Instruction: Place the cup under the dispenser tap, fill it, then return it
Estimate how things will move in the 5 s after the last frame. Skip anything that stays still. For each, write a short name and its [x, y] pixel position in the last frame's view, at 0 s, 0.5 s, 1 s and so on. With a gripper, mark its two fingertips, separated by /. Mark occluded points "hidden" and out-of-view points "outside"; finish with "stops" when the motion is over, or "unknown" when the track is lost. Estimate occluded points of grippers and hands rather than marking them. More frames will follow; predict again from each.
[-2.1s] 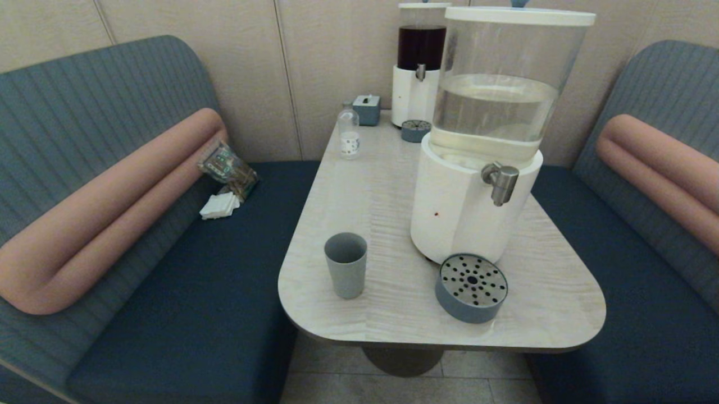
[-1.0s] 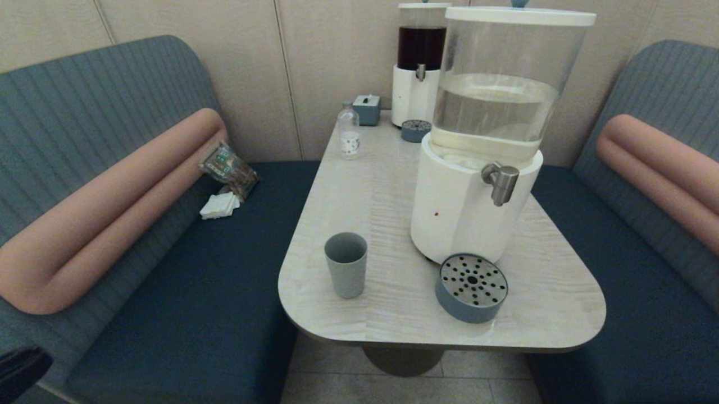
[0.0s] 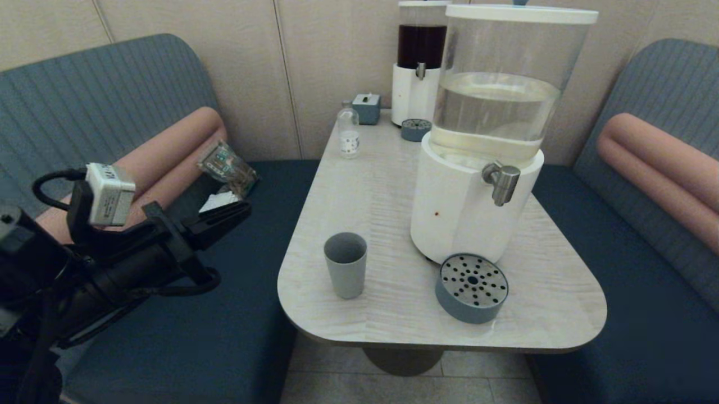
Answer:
gray cup: [346, 265] [346, 265] [346, 265] [346, 265] [346, 265] [346, 265] [346, 262] [345, 257] [346, 256] [384, 235] [422, 234]
robot's left gripper: [245, 203]/[246, 204] [253, 217]/[264, 227] [256, 235]/[277, 265] [281, 242]/[297, 279] [311, 243]/[326, 280] [335, 251]/[352, 288] [341, 241]/[360, 277] [345, 239]/[362, 268] [348, 242]/[360, 263] [379, 224]/[395, 247] [427, 210]/[445, 237]

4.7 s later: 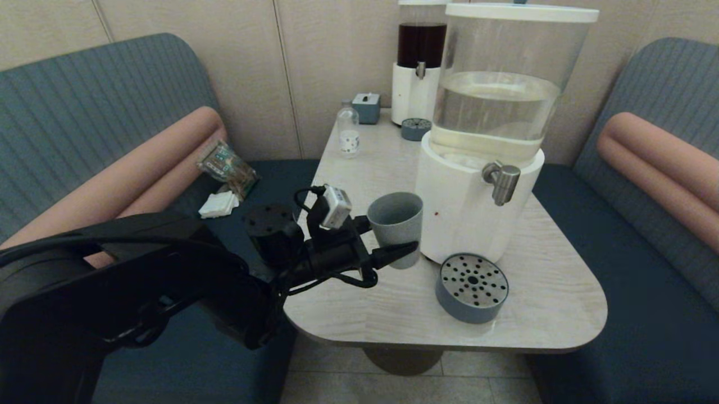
gray cup: [397, 228] [434, 238] [459, 246] [463, 250] [468, 250] [479, 250] stops
robot's left gripper: [396, 214]/[413, 238] [442, 220]/[461, 249] [461, 229]/[480, 257] [463, 233]/[481, 260] [466, 235]/[483, 262] [465, 235]/[484, 264] [463, 230]/[488, 269] [460, 229]/[488, 270] [452, 240]/[481, 284] [437, 247]/[467, 293] [363, 241]/[384, 267]

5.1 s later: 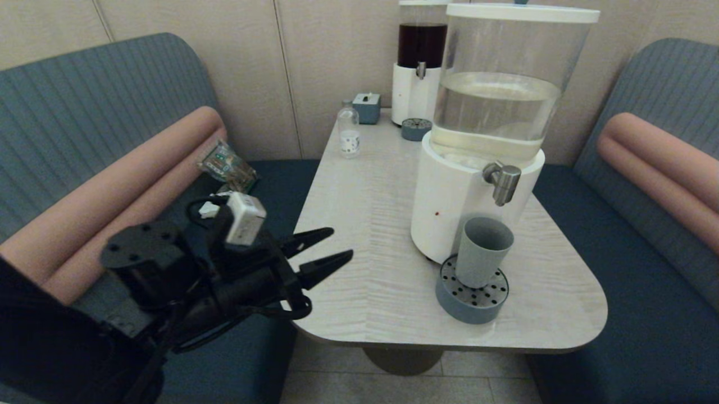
robot's left gripper: [333, 229]/[350, 248] [127, 173]/[128, 173] outside outside outside outside stops
robot's right gripper: outside outside outside outside outside outside outside outside outside outside [613, 164]/[615, 164]

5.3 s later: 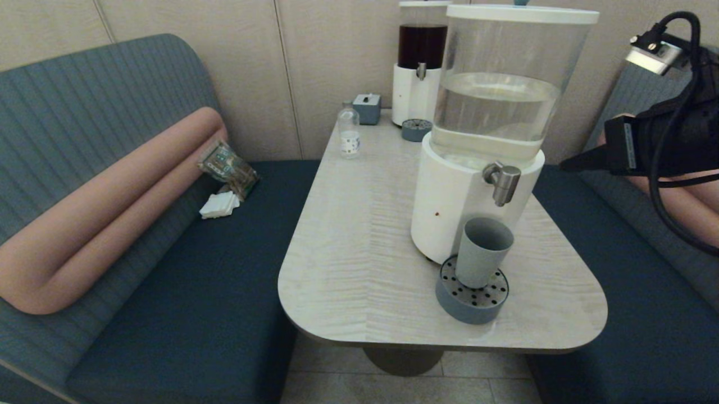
robot's right gripper: [561, 161]/[563, 161] [529, 160]/[530, 160] [520, 157]/[522, 157] [513, 156]/[514, 156] [500, 157]/[502, 157] [495, 156]/[496, 156] [485, 159]/[486, 159] [478, 159]/[479, 159] [483, 158]/[484, 158] [509, 145]/[510, 145] [566, 140]/[568, 140]

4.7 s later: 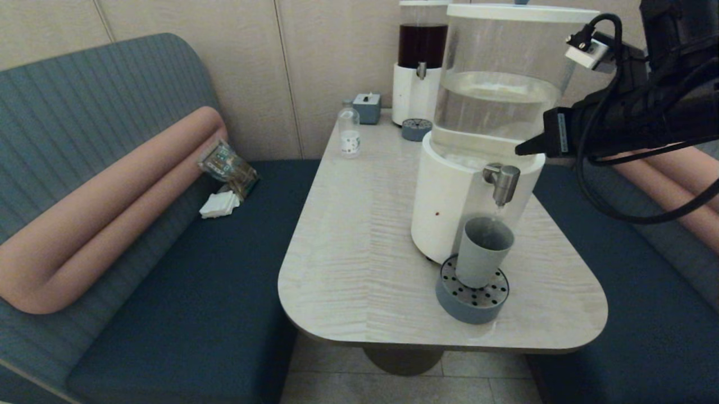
robot's right gripper: [519, 144]/[521, 145] [607, 142]/[608, 142] outside outside outside outside outside outside stops

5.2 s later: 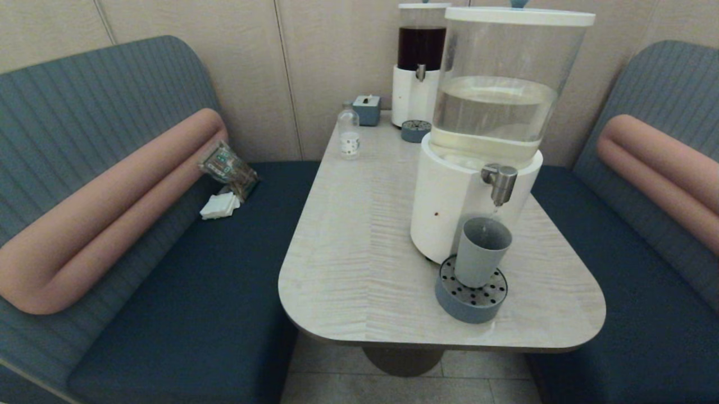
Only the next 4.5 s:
robot's left gripper: outside [95, 60]/[94, 57] [308, 185]/[308, 183] [369, 196]/[370, 196] [404, 182]/[405, 182] [435, 168]/[436, 169] [451, 169]/[452, 169] [468, 167]/[469, 168] [479, 170]/[480, 170] [483, 169]/[484, 169]

